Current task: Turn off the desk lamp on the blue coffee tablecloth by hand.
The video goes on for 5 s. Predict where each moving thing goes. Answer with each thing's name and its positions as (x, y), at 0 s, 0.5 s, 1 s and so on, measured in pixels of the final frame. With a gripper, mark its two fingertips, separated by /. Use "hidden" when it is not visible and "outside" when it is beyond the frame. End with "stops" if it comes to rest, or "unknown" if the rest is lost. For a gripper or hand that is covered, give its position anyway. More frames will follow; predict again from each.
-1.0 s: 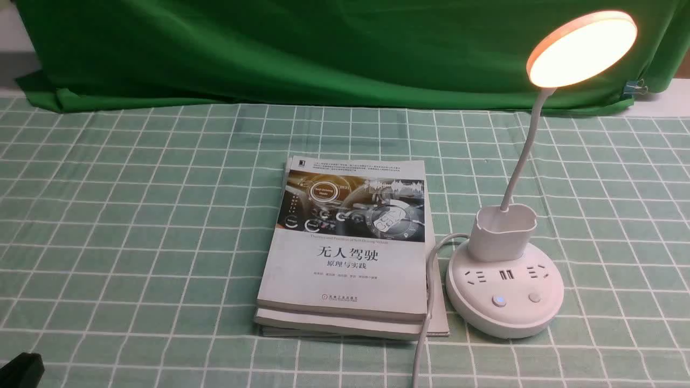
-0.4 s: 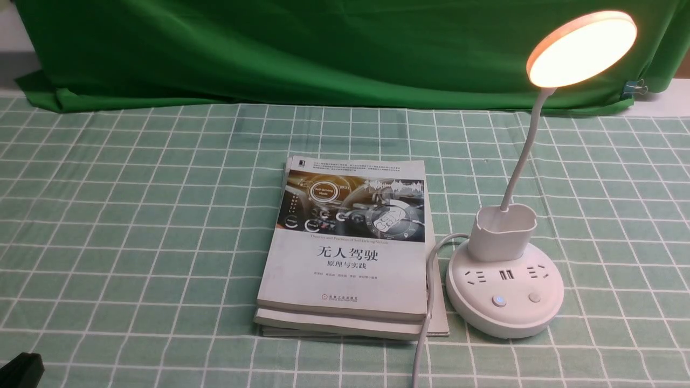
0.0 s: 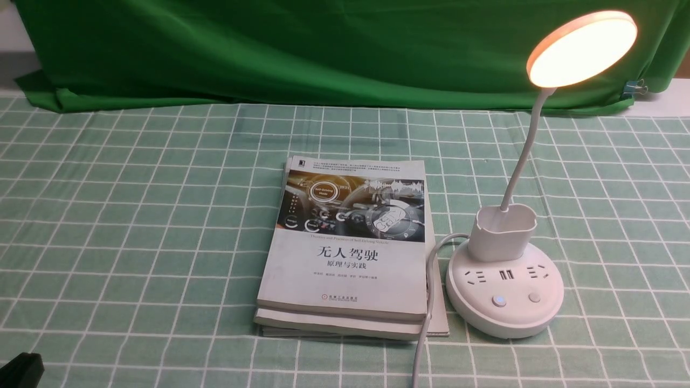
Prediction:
robot's right gripper: outside outside outside (580, 302)/(582, 301) (563, 297)/(566, 297) (545, 298)/(547, 297) (534, 288)/(536, 287) (532, 290)/(534, 289) (533, 295)/(535, 294) (538, 276)/(541, 275) (533, 292)/(535, 292)

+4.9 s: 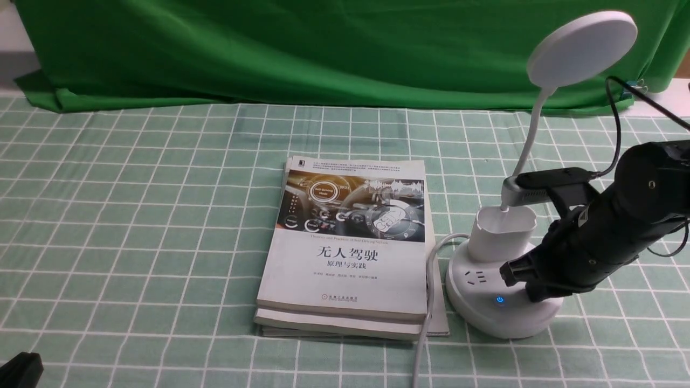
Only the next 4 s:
robot's right gripper: (532, 294)/(534, 294) (577, 313)/(580, 312) (658, 313)/(662, 312) outside outside outside outside outside outside

